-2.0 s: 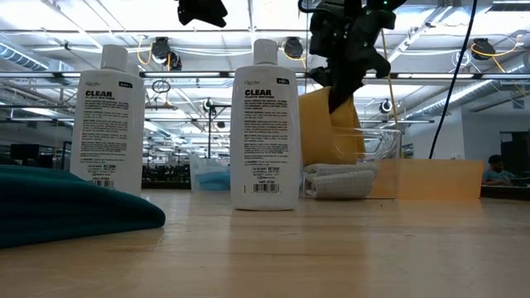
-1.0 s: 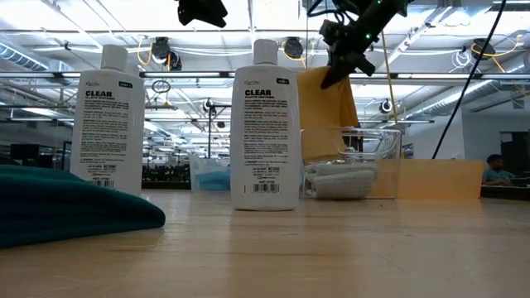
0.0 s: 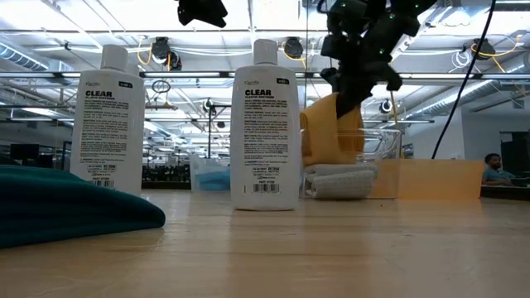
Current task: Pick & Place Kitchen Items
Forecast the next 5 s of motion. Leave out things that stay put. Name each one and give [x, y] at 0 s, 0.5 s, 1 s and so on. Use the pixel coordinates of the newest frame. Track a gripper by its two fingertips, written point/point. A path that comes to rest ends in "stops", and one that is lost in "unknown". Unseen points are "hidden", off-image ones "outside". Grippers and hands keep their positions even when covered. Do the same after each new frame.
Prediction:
yellow cloth: [332, 133] [341, 140] [344, 143] [344, 142] [344, 142] [343, 142] [341, 142] [341, 143] [341, 147] stops
robot's right gripper: [330, 115]/[330, 115] [348, 141]/[344, 142] [345, 98]/[335, 100] [331, 124]/[328, 123] [328, 147]/[326, 149] [330, 149]/[330, 149] [327, 136]/[327, 136] [315, 123]/[315, 123] [314, 140]/[314, 139] [333, 111]/[327, 109] [346, 116]/[339, 114]

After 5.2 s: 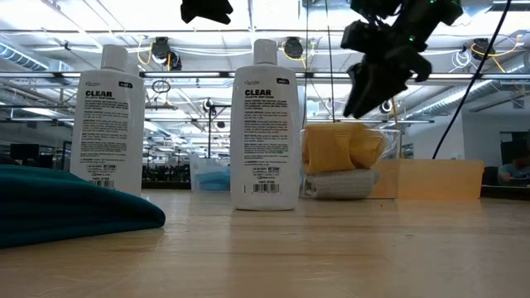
yellow cloth: [343, 148] [343, 149] [339, 143] [329, 108] [327, 76] [331, 99] [328, 106] [325, 113] [327, 126] [332, 129] [338, 134]
robot's right gripper: [355, 114]/[346, 113] [352, 139]/[342, 137] [341, 132]/[340, 132] [326, 59]/[326, 59] [332, 45]/[332, 45] [333, 63]/[333, 63] [355, 57]/[355, 57] [341, 77]/[341, 77] [325, 96]/[325, 96] [333, 106]/[333, 106] [341, 114]/[341, 114]

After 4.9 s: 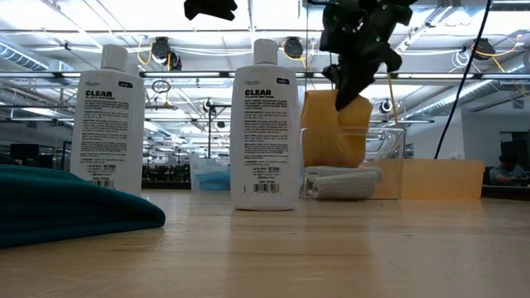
yellow cloth: [335, 129] [343, 147] [346, 154] [348, 156] stops
dark teal cloth: [66, 205] [66, 205] [66, 205] [66, 205] [66, 205] [66, 205] [66, 205] [66, 205] [66, 206] [71, 211] [82, 218]
robot's left gripper: [234, 19]/[236, 10] [234, 19]/[236, 10] [234, 19]/[236, 10] [234, 19]/[236, 10] [234, 19]/[237, 9] [235, 18]/[238, 8] [209, 19]/[211, 6] outside outside [7, 231]/outside [101, 109]/[58, 77]
robot's right gripper: [336, 106]/[336, 106] [350, 144]/[350, 144] [342, 142]/[338, 141] [336, 104]/[332, 103] [333, 163]/[333, 163] [329, 129]/[328, 129] [349, 45]/[349, 45] [371, 31]/[371, 31] [361, 42]/[361, 42] [361, 28]/[361, 28] [362, 28]/[362, 28]

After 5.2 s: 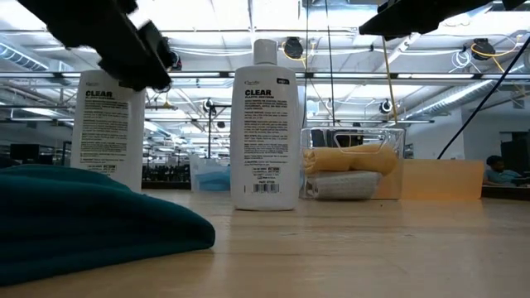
dark teal cloth: [87, 221] [87, 221] [100, 224] [96, 219] [94, 217] [94, 217] [94, 217] [93, 211] [112, 163] [144, 86] [179, 28]
robot's left gripper: [167, 86]/[145, 64] [86, 183]/[21, 173] [115, 240]/[63, 246] [168, 124]/[138, 114] [190, 175]/[180, 151] [173, 199]/[133, 178] [122, 233]/[76, 220] [95, 236]/[92, 236] [124, 178]/[124, 178] [148, 64]/[148, 63] outside

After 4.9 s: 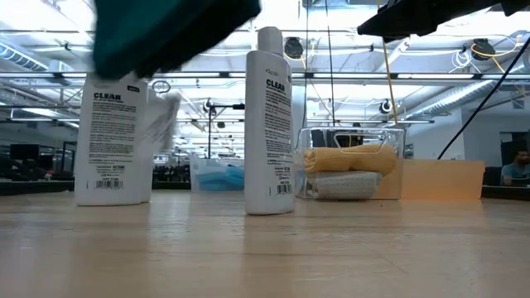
dark teal cloth: [170, 25] [218, 42] [257, 58] [262, 69] [263, 74] [264, 73] [286, 69] [330, 92] [347, 111] [348, 123] [345, 134]
robot's left gripper: outside outside [248, 36]/[248, 36] [255, 49]/[256, 49] [256, 48]/[257, 48] [254, 51]/[255, 51] [253, 36]/[253, 34] [238, 37]/[238, 34] stops
robot's right gripper: [360, 28]/[360, 28] [358, 23]/[358, 23] [340, 34]/[339, 36] [318, 0]/[316, 11] [274, 30]/[273, 42] [267, 56]/[265, 63] [282, 54]/[282, 54] [330, 81]/[330, 81] [347, 93]/[347, 93] [343, 105]/[343, 105] [326, 134]/[326, 134]

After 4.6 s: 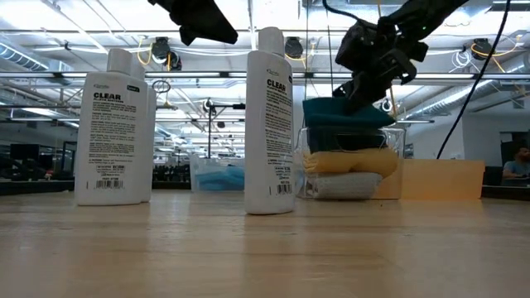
dark teal cloth: [348, 126] [345, 136] [342, 145] [341, 148] [340, 149] stops
robot's left gripper: [237, 41]/[238, 38] [237, 41]/[238, 38] [237, 41]/[238, 38] [237, 41]/[238, 38] [237, 41]/[238, 38] [237, 41]/[238, 38] [243, 33]/[244, 29] [216, 18]/[216, 12] [138, 42]/[136, 35] [108, 45]/[105, 40] [103, 75]/[102, 70]
robot's right gripper: [341, 111]/[341, 111] [324, 136]/[324, 136] [329, 156]/[327, 153] [318, 122]/[315, 117] [331, 137]/[331, 136] [335, 149]/[335, 149] [320, 138]/[320, 138] [322, 139]/[322, 139] [333, 83]/[333, 83] [334, 74]/[334, 74] [334, 75]/[334, 75]

